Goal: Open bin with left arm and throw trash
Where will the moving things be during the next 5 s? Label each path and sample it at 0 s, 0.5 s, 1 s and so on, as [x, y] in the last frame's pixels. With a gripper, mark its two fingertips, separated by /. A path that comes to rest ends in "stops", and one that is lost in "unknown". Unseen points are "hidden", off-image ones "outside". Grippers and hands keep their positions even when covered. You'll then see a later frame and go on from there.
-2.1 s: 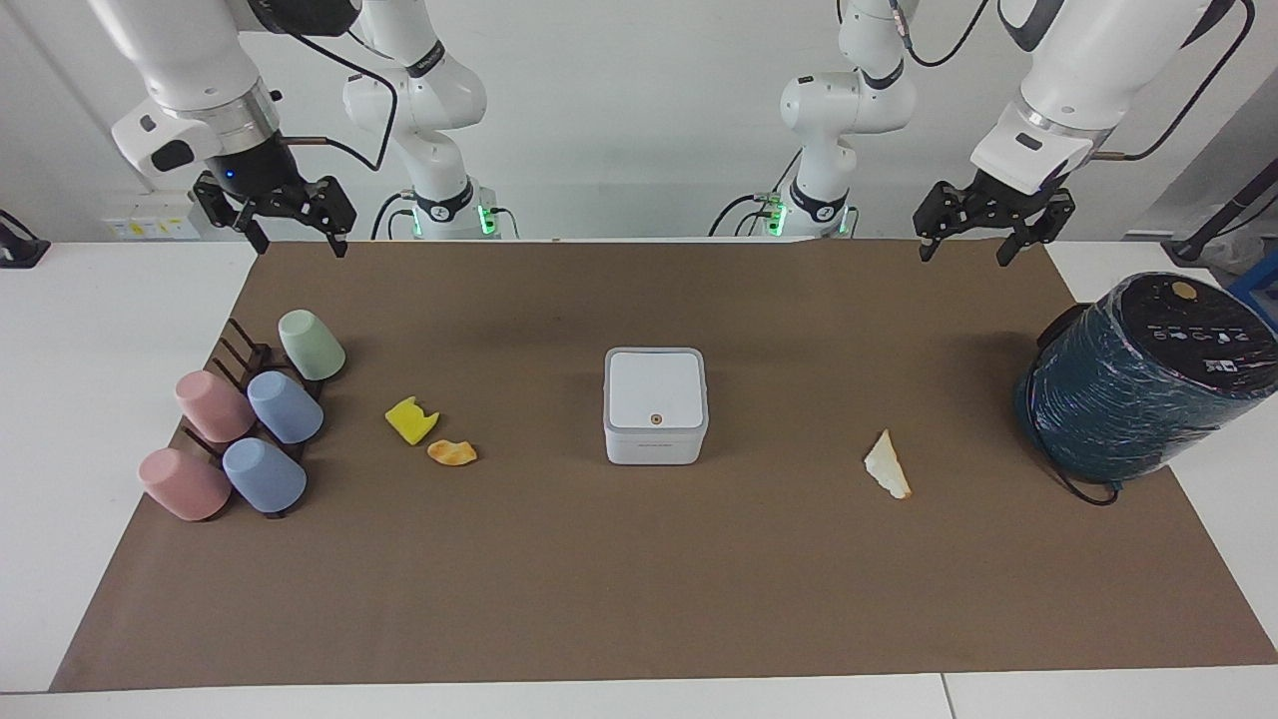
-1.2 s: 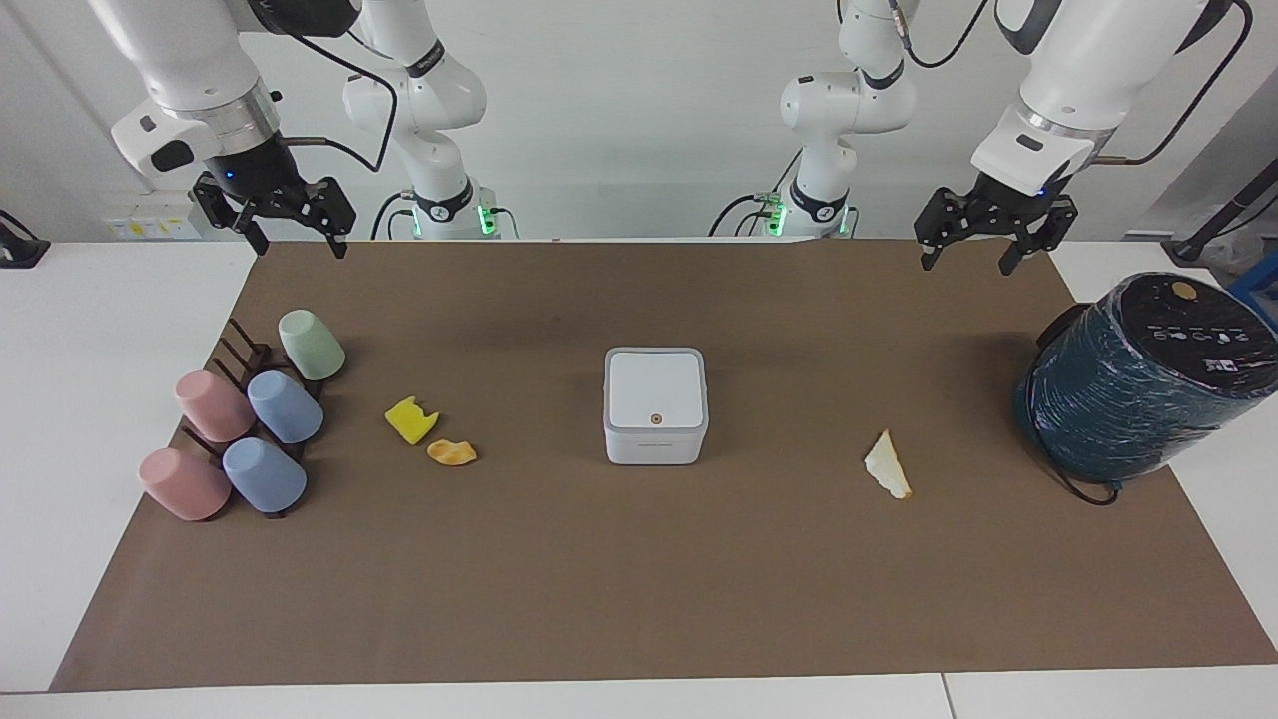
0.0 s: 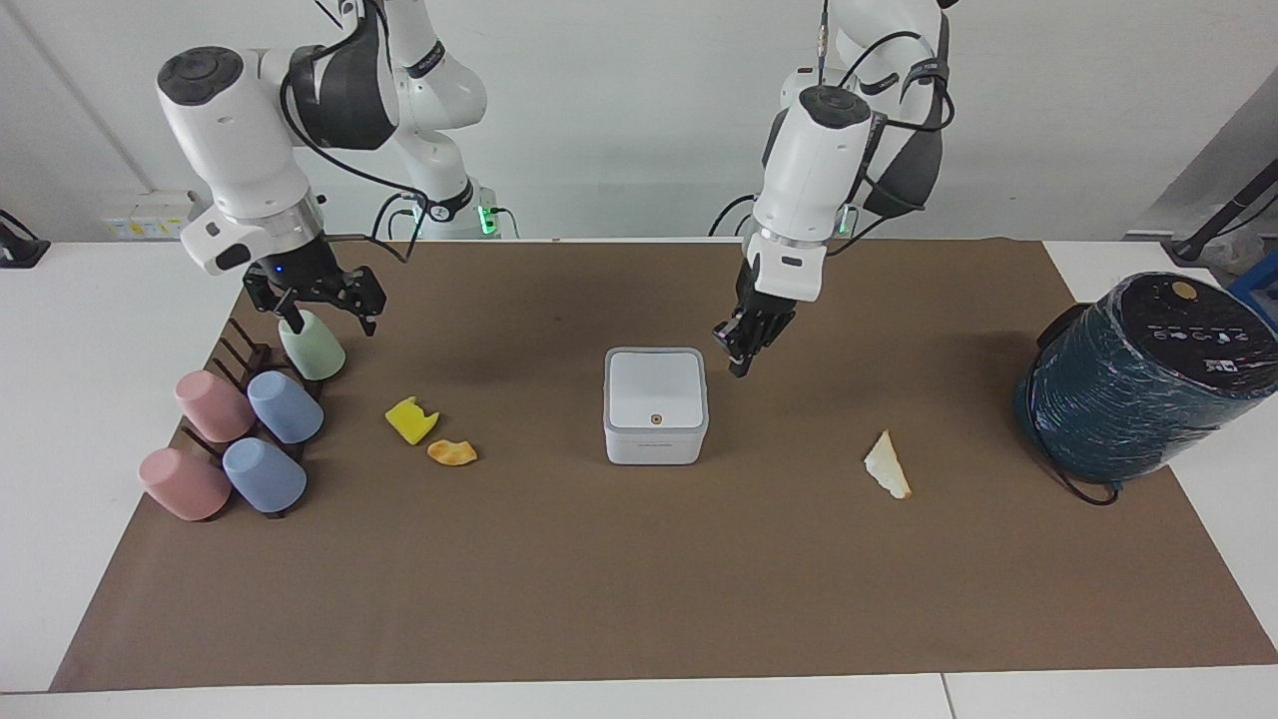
yellow sponge scrap: [411, 419] [411, 419] [411, 419] [411, 419] [412, 423] [413, 429] [425, 407] [502, 365] [627, 374] [653, 388] [655, 394]
robot's left gripper: [737, 374]/[738, 374] [701, 404]/[701, 404] [661, 417]/[662, 417] [657, 418]/[657, 417] [737, 379]/[738, 378] [830, 396]/[862, 382] [886, 434]/[945, 426] [862, 450]/[918, 448] [852, 458]/[906, 456] [852, 465]/[897, 464] [872, 469]/[878, 469]
robot's right gripper: [302, 330]/[369, 332] [354, 397]/[415, 394] [373, 418]/[430, 413] [380, 425]/[435, 418] [388, 422]/[434, 416] [410, 422]/[415, 422] [428, 392]/[431, 392] [499, 344]/[502, 343] [634, 359]/[637, 359] [658, 372]/[660, 372] [656, 374]/[662, 374]

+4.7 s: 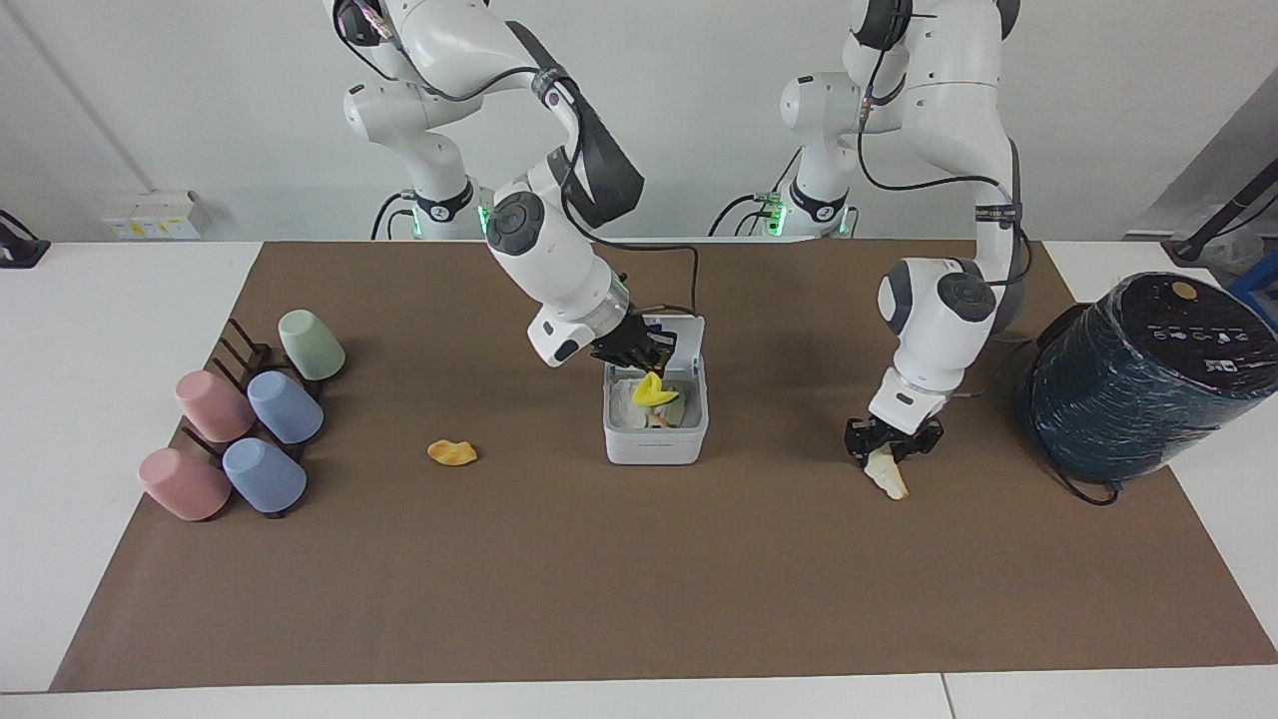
yellow sponge scrap: [651, 389] [657, 397] [671, 404] [673, 405] stops
orange crust scrap: [451, 453] [451, 453] [451, 453] [451, 453] [451, 453] [451, 453] [451, 453] [459, 452] [463, 438] [511, 409] [594, 388]
white bread piece: [885, 467] [892, 463] [862, 455] [766, 429] [681, 402] [663, 400] [660, 402] [658, 411] stops
robot's left gripper: [862, 467]/[892, 467] [876, 471]/[882, 471] [857, 458]/[862, 458] [752, 434]/[757, 434] [658, 398]/[663, 398] [650, 403]/[655, 403] [644, 409]/[655, 409] [625, 406]/[677, 404] [680, 397]/[740, 389] [858, 362]/[924, 355] [942, 303]/[1012, 300]
robot's right gripper: [656, 375]/[659, 375] [649, 374]/[670, 374] [627, 373]/[681, 370] [506, 384]/[568, 382] [435, 416]/[496, 407] [421, 449]/[477, 429] [420, 461]/[467, 428] [439, 455]/[461, 440] [453, 436]/[455, 435] [507, 394]/[510, 393] [606, 369]/[609, 369]

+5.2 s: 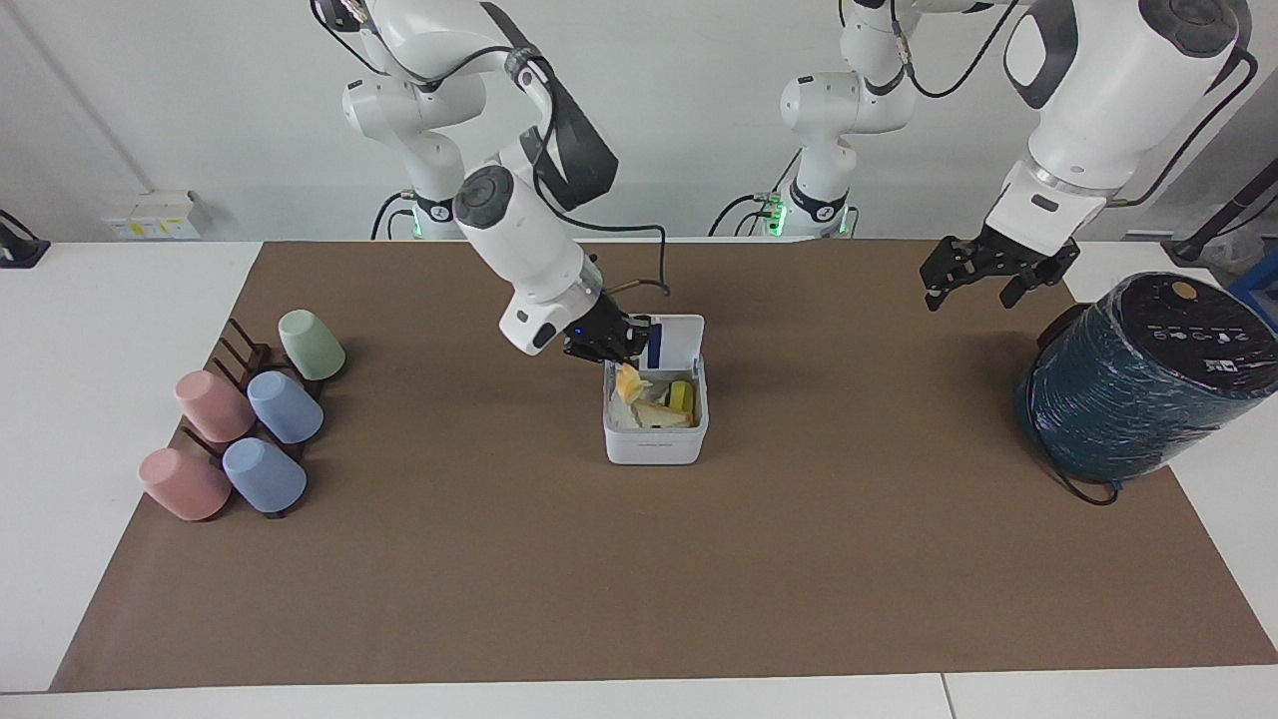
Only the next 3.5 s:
orange crust scrap: [627, 383] [647, 396] [653, 397] [665, 395] stops
robot's right gripper: [642, 370]/[644, 369] [649, 385]/[652, 385] [635, 387]/[671, 381] [625, 384]/[679, 375] [600, 387]/[658, 375] [437, 373]/[506, 372] [296, 295]/[369, 298] [247, 247]/[321, 249]

